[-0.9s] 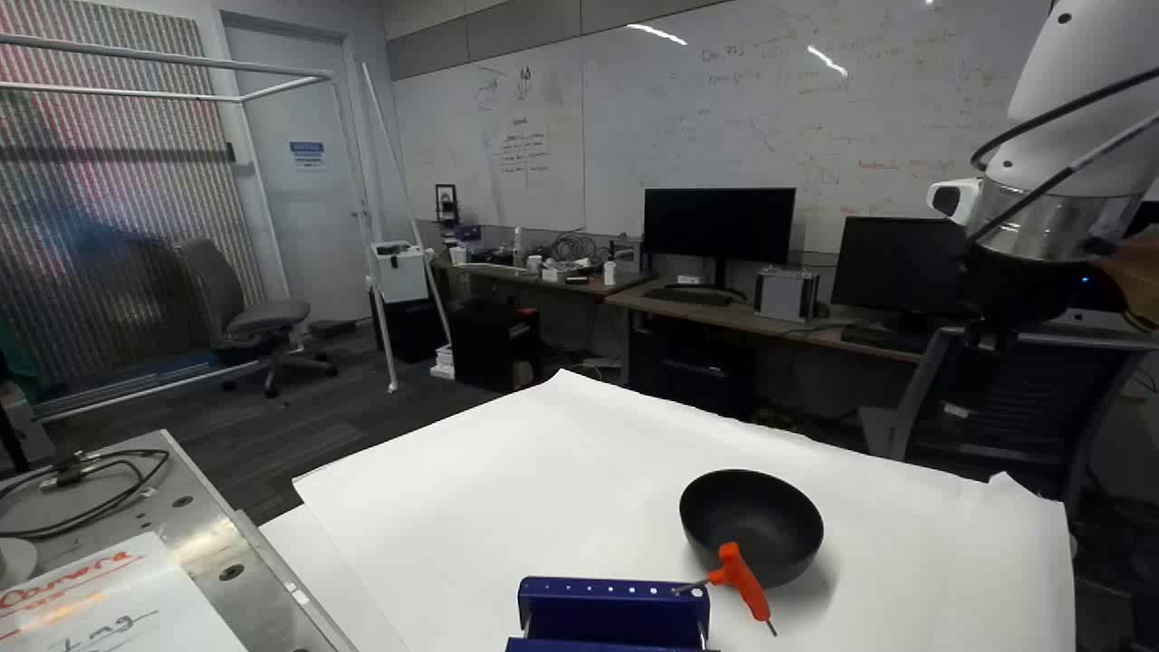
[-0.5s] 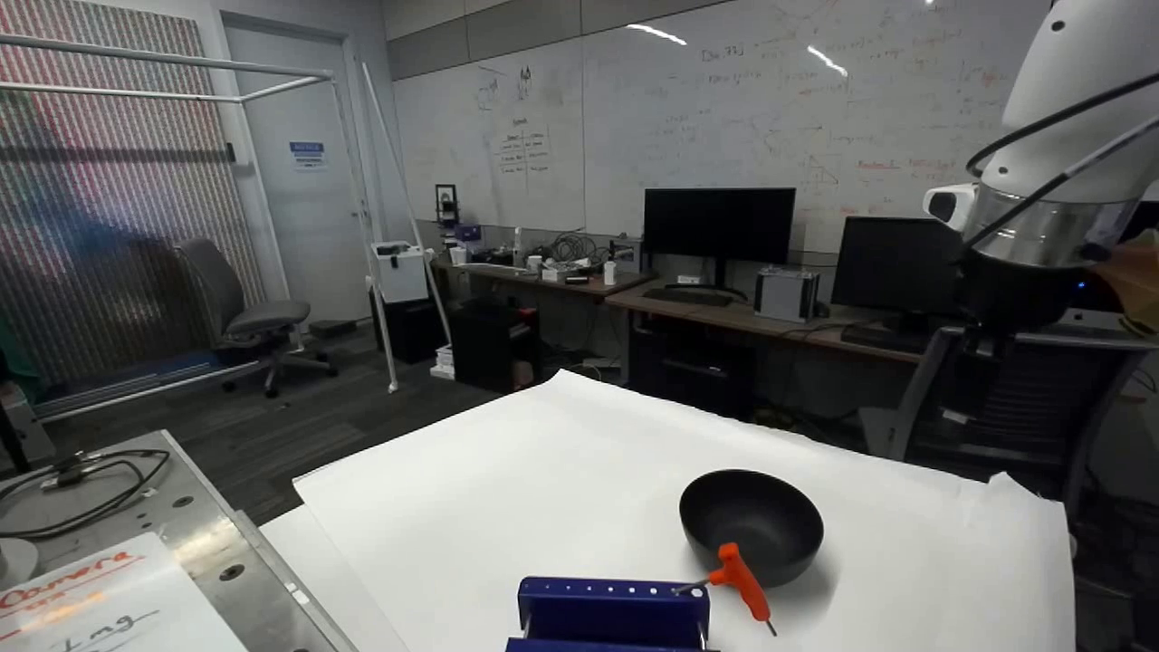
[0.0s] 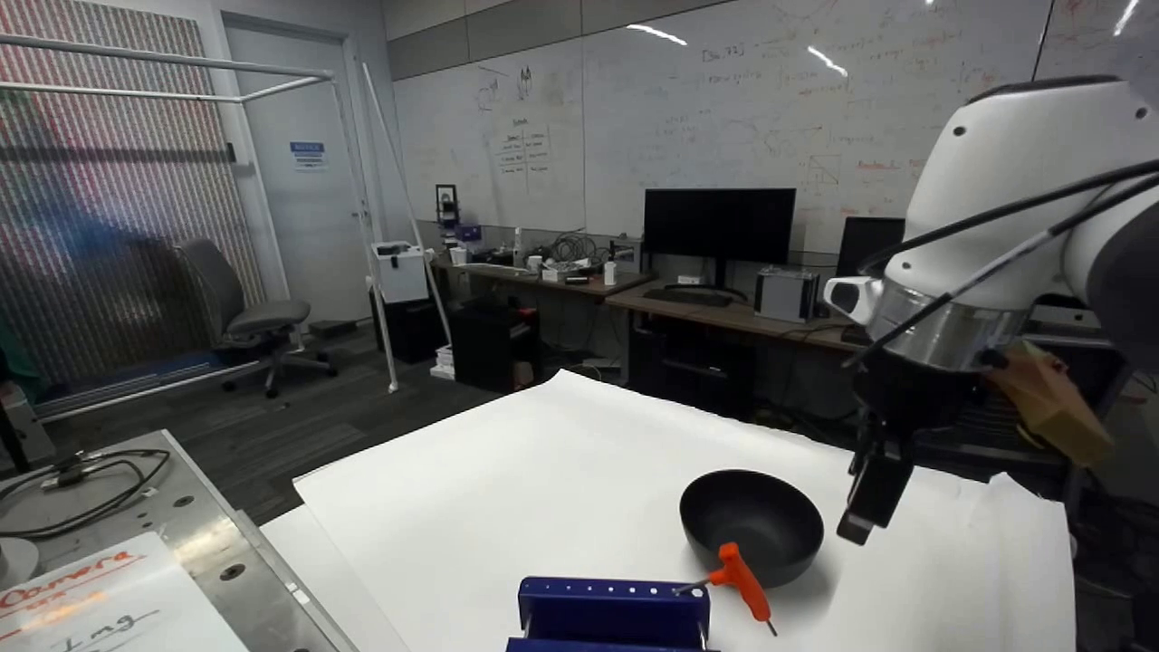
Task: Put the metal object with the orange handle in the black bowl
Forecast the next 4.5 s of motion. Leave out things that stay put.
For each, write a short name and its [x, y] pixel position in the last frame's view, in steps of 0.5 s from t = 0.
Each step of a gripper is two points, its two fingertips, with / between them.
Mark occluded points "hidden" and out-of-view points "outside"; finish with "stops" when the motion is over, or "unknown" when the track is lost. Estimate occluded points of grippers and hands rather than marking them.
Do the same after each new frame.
orange-handled T hex key: [733, 583] [733, 583] [733, 583] [731, 578] [748, 540] [775, 486] [802, 433] [814, 458] [795, 525] [812, 542]
gripper: [856, 479]/[849, 538] [783, 539]/[773, 599] [743, 581]/[735, 622] [730, 592]/[727, 605] [733, 561]/[730, 573] [778, 518]/[775, 528] [807, 430]/[802, 440] [824, 450]/[819, 462] [795, 510]/[787, 530] [784, 489]/[758, 531]

